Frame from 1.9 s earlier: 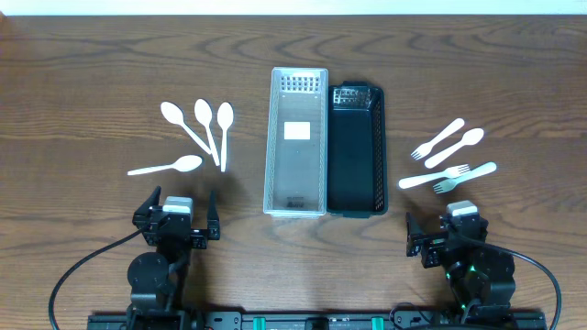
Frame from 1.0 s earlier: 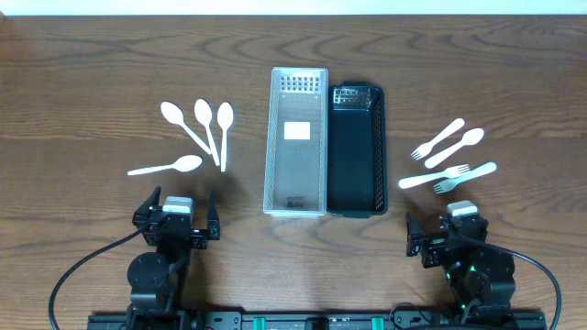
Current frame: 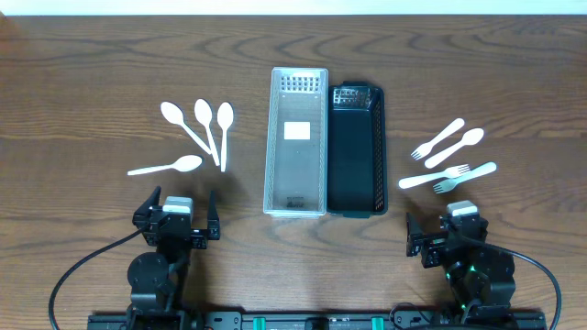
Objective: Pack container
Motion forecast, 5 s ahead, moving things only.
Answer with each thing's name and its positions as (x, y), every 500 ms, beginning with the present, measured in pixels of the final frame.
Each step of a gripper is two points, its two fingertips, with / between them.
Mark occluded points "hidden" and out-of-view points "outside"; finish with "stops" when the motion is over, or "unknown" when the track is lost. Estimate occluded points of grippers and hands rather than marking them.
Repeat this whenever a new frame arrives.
white plastic spoon: (455, 148) (455, 148) (455, 148) (455, 148) (455, 148) (455, 148) (455, 148) (455, 148) (455, 148) (457, 152) (461, 138)
white plastic fork: (434, 177) (434, 177) (434, 177) (434, 177) (434, 177) (434, 177) (434, 177) (434, 177) (434, 177) (434, 177) (438, 190)
robot's left gripper: (161, 188)/(210, 193) (161, 188)/(210, 193) (161, 188)/(210, 193) (161, 188)/(210, 192) (171, 193)/(216, 192) (174, 181)/(219, 179) (155, 140)/(204, 137) (137, 149)/(185, 140) stops
robot's right gripper: (408, 214)/(454, 207) (408, 214)/(454, 207) (408, 214)/(454, 207) (412, 206)/(459, 199) (393, 209)/(433, 197) (405, 181)/(448, 180) (437, 119)/(484, 128) (452, 145)/(490, 163) (452, 139)/(475, 157) (458, 149)/(464, 154) (466, 131)/(468, 132)

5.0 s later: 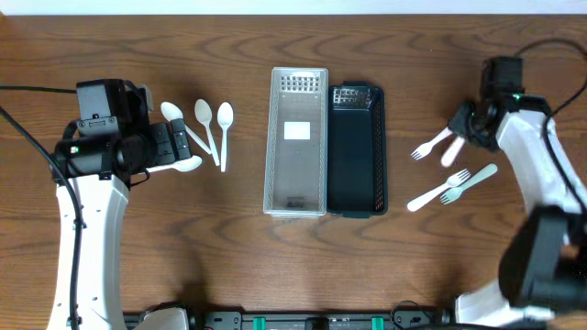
white plastic spoon: (461, 138) (381, 125) (358, 137) (344, 153) (338, 159) stops
white plastic fork: (437, 139) hidden hidden (437, 139) (437, 139) (438, 140) (416, 104) (369, 129) (346, 149) stops
robot's right gripper: (466, 131)/(468, 132) (382, 113)/(384, 113) (342, 133)/(365, 133) (454, 115)/(482, 131) (428, 130)/(447, 148) (435, 143)/(435, 144) (424, 107)/(425, 108) (353, 137)/(355, 137) (396, 116)/(435, 126) (486, 168)/(513, 189) (468, 178)/(488, 196)

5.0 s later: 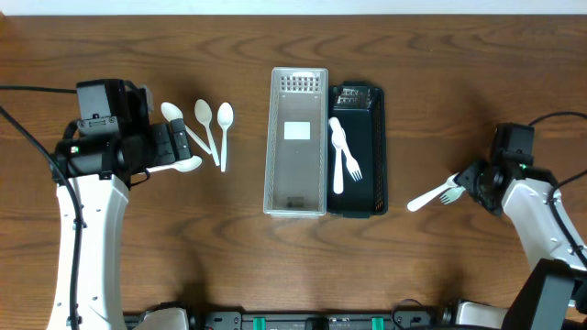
mint green plastic fork: (469, 184) (467, 182) (466, 180) (467, 181) (472, 184) (471, 155) (365, 145) (365, 155) (365, 162) stops
robot's right gripper: (468, 178)/(488, 196) (465, 191)/(481, 206) (462, 176)/(479, 192) (465, 168)/(482, 184) (465, 182)/(475, 192) (466, 157)/(468, 159) (362, 147)/(365, 148) (383, 119)/(413, 124) (436, 146)/(468, 158) (435, 171)/(457, 183) (439, 175)/(457, 187)

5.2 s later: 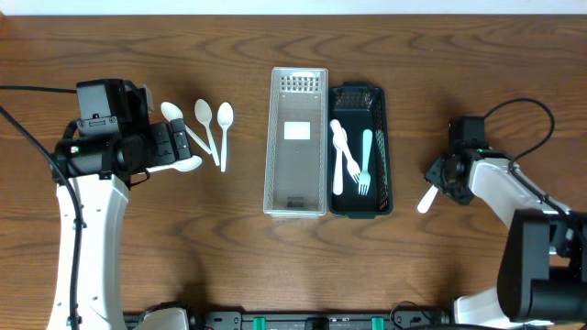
white plastic fork: (437, 182) (425, 152) (413, 122) (364, 156) (357, 168) stops
robot's left gripper: (137, 149)/(185, 140) (137, 150)/(185, 140) (137, 149)/(185, 140) (137, 150)/(185, 140) (138, 154)/(184, 140) (151, 170)/(188, 148) (163, 150)/(188, 128) (160, 133)/(186, 112) (166, 142)/(191, 125) (173, 149)/(192, 136) (183, 147)/(184, 147)
robot's right gripper: (437, 177)/(454, 189) (447, 180)/(449, 181) (408, 117)/(410, 118) (356, 146)/(375, 146) (446, 108)/(481, 121) (486, 125)/(525, 149) (487, 126)/(524, 149) (487, 126)/(524, 149) (487, 128)/(523, 150) (486, 131)/(521, 152) (485, 132)/(520, 154)

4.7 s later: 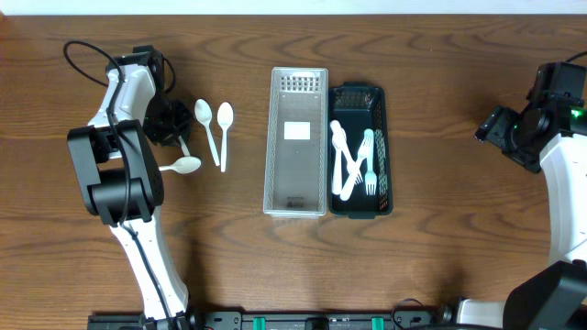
white plastic spoon: (175, 127) (181, 128) (261, 112) (290, 139) (300, 148) (300, 148) (300, 148) (300, 148) (300, 148) (300, 148) (303, 151)
white plastic spoon: (207, 131) (207, 131) (207, 131) (207, 131) (207, 131) (207, 131) (207, 131) (207, 131) (205, 134) (248, 124) (284, 135)
robot's left gripper: (180, 145)/(184, 142) (184, 135)/(185, 135) (263, 119)/(264, 119) (264, 129)/(299, 132) (179, 119)/(210, 113) (181, 133)/(208, 128) (188, 130)/(214, 125) (200, 136)/(213, 133) (205, 140)/(205, 140) (232, 108)/(233, 108) (278, 133)/(297, 136)

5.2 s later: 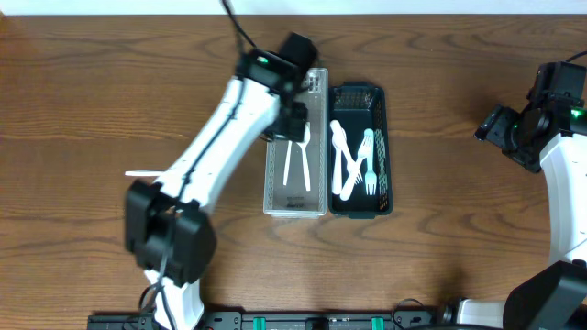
white plastic spoon: hidden (225, 136) (225, 136) (226, 133) (228, 130) (230, 127) (275, 143) (280, 171) stops
robot's left gripper: (256, 129)/(289, 134) (188, 110)/(220, 111) (196, 124)/(225, 128) (208, 129)/(233, 133) (221, 137)/(223, 137) (221, 131)/(222, 131) (293, 132)/(301, 135) (227, 134)/(256, 138) (143, 158)/(168, 143) (173, 186)/(182, 165) (160, 185)/(167, 160)

